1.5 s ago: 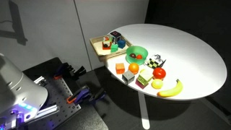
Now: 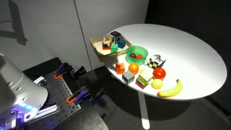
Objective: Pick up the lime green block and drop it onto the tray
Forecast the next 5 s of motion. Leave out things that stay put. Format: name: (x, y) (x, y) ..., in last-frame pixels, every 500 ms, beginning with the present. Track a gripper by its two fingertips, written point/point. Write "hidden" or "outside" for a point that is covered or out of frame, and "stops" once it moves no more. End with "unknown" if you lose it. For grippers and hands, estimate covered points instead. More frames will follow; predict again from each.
gripper: outside outside (140, 14)/(123, 8) (141, 33)/(126, 25) (150, 44)/(135, 35) (153, 48)/(138, 39) (152, 49)/(138, 40) (149, 58)/(136, 49) (150, 68)/(137, 58) (151, 74)/(139, 64) (154, 78)/(142, 68)

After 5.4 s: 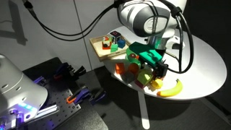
lime green block: (145, 77) (145, 76) (147, 72) (148, 68) (146, 64) (144, 59) (142, 55) (140, 53) (135, 49) (131, 45) (126, 42)
gripper: (154, 80)/(142, 69) (152, 81)/(142, 72) (151, 79)/(144, 73) (153, 69)/(146, 64) (150, 60)/(143, 56) (147, 58)/(140, 54) (147, 58)/(140, 54) (144, 55)/(138, 51) (140, 49)/(133, 47) (136, 45)/(129, 43) (131, 41)/(124, 40)

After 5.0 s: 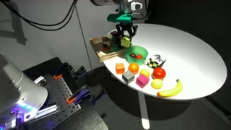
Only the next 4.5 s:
lime green block: (126, 42) (122, 41) (121, 42) (121, 45) stops
gripper: (131, 41)/(124, 40) (126, 41)/(120, 40) (125, 41)/(119, 40) (128, 41)/(120, 40) (131, 40)/(121, 39) (129, 40)/(119, 37) (125, 41)/(115, 38) (121, 40)/(111, 36) (117, 35)/(106, 31) (116, 28)/(105, 24)

